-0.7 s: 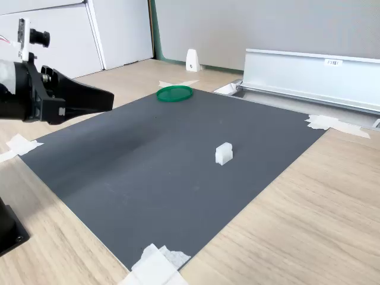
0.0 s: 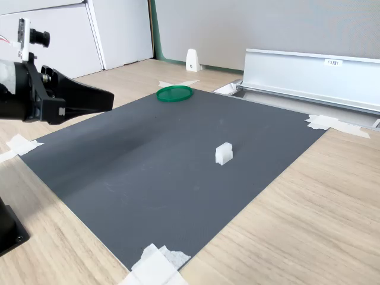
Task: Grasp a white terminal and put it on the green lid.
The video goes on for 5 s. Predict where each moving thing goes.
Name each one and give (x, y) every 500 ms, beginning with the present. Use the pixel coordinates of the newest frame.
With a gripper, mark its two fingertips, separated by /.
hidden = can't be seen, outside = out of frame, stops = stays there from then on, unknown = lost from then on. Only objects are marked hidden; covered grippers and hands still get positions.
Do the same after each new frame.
white terminal block: (224, 154) (224, 154) (224, 154) (224, 154) (224, 154) (224, 154) (224, 154) (224, 154) (224, 154) (224, 154) (210, 139)
gripper: (104, 99)/(107, 101) (104, 99)/(107, 101) (104, 99)/(106, 101) (107, 61)/(109, 62) (115, 51)/(118, 52) (128, 99)/(130, 100) (123, 97)/(162, 103) (156, 106)/(201, 114) (190, 126)/(236, 136) (203, 142)/(245, 152) (214, 152)/(227, 156)

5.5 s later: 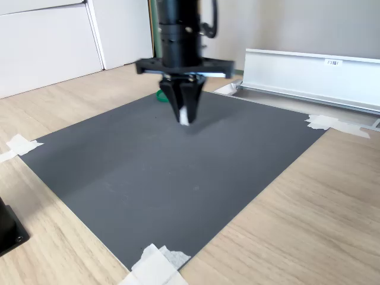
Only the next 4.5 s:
white terminal block: (186, 115) (178, 97) (173, 87) stops
gripper: (178, 114)/(184, 115) (161, 89)/(165, 89) (169, 84)/(173, 84) (166, 88)/(176, 89) (158, 79)/(188, 79) (164, 31)/(167, 31) outside (129, 29)/(129, 29) (107, 65)/(107, 65) unknown

